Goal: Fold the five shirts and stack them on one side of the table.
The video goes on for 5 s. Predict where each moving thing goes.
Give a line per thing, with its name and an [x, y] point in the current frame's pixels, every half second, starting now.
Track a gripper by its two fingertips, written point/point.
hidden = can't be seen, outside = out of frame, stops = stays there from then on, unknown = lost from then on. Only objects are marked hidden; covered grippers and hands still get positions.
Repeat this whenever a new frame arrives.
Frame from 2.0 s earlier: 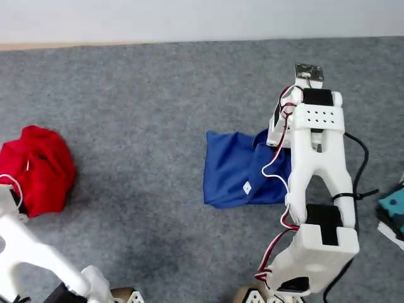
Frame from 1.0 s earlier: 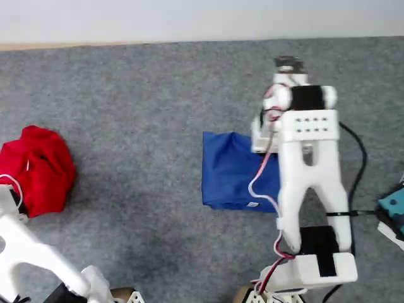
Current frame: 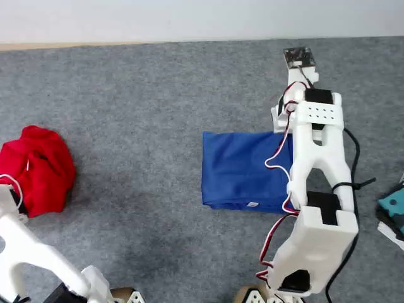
right gripper: [288, 135]/[299, 134] [275, 144]/[286, 141] [280, 146]/[291, 143] [291, 148]/[301, 145] [286, 148]/[296, 145] [288, 152]/[298, 148] [301, 166]/[311, 161] [293, 169]/[303, 164] [280, 179]/[295, 176] [273, 166]/[295, 170] [270, 158]/[293, 163]

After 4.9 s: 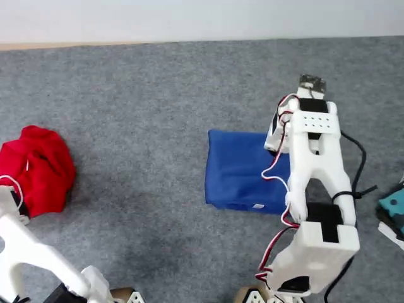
blue shirt: [255, 172] [255, 172] [257, 172] [275, 162] [282, 154] [283, 152] stops
left gripper: [27, 213]/[19, 217] [30, 211]/[22, 215] [35, 209]/[27, 213] stops
right gripper: [271, 156]/[294, 161] [267, 164]/[289, 169] [277, 169]/[287, 170] [299, 151]/[306, 148] [308, 143]/[315, 138] [307, 142]/[314, 137] [300, 142]/[309, 138] [299, 136]/[309, 133] [304, 132]/[313, 129] [311, 139]/[321, 137] [314, 136]/[323, 135]

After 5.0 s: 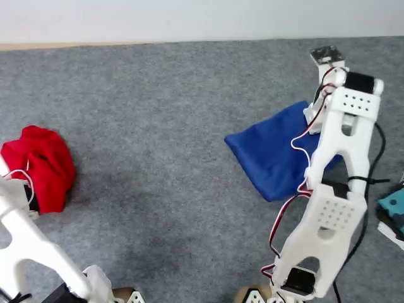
blue shirt: [285, 150] [285, 150] [285, 150] [285, 150] [284, 149] [283, 149] [281, 144] [348, 139] [366, 165] [385, 191] [403, 218]
right gripper: [314, 136]/[323, 135] [308, 137]/[319, 143] [295, 165]/[307, 173] [282, 153]/[297, 169] [283, 156]/[294, 167] [285, 159]/[291, 165] [288, 151]/[295, 156] [350, 141]/[358, 145] outside outside outside

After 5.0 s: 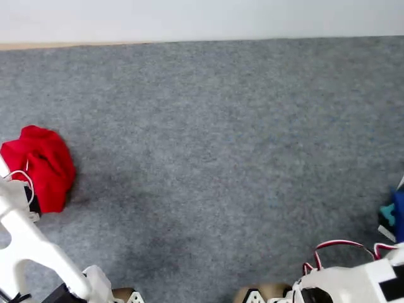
blue shirt: [403, 218] [402, 208] [396, 158] [402, 179] [403, 192] [403, 202] [402, 202] [401, 204] [401, 203] [401, 199] [401, 199]
left gripper: [38, 211]/[30, 215] [38, 211]/[30, 215] [38, 211]/[30, 215] [44, 217]/[37, 221] [45, 218]/[39, 222] [45, 218]/[39, 222] [45, 218]/[39, 222] [45, 218]/[39, 222] [45, 218]/[39, 222] [45, 218]/[39, 222] [38, 210]/[30, 215]

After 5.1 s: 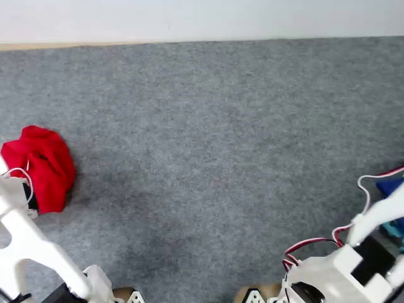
red shirt: [37, 171] [39, 170] [41, 169] [57, 156] [130, 93] [146, 123] [132, 151] [130, 150] [129, 148] [128, 148] [135, 145]
left gripper: [36, 209]/[28, 213] [42, 198]/[33, 201] [47, 187]/[38, 189] [64, 167]/[55, 167] [127, 107]/[120, 106] [136, 126]/[130, 124] [104, 148]/[98, 148] [73, 153]/[61, 155] [47, 157]/[25, 162] [32, 172]/[9, 179] [24, 178]/[3, 186]
right gripper: outside outside outside [365, 202]/[372, 209] [353, 213]/[361, 219] [338, 211]/[347, 215] [304, 190]/[315, 191] [259, 163]/[272, 159] [214, 138]/[228, 131] [180, 138]/[195, 129] [172, 134]/[186, 126]

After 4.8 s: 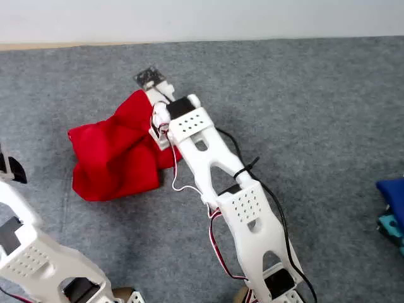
red shirt: [128, 148] [145, 141] [162, 133] [179, 126] [173, 138] [167, 150] [175, 155] [181, 167] [184, 176] [188, 181] [188, 181]
left gripper: [25, 182]/[3, 191] [23, 171]/[3, 180] [21, 161]/[2, 169] [20, 151]/[2, 158] [36, 162]/[16, 169] [52, 172]/[30, 179] [52, 172]/[30, 179] [47, 181]/[25, 187] [49, 184]/[27, 191] [49, 184]/[27, 191] [52, 187]/[30, 194]
right gripper: [161, 141]/[176, 133] [188, 124]/[200, 117] [214, 106]/[225, 101] [241, 88]/[249, 85] [215, 117]/[222, 112] [189, 145]/[195, 138] [210, 183]/[216, 176] [232, 219]/[237, 212] [235, 228]/[241, 221] [237, 230]/[244, 224] [234, 239]/[242, 232]

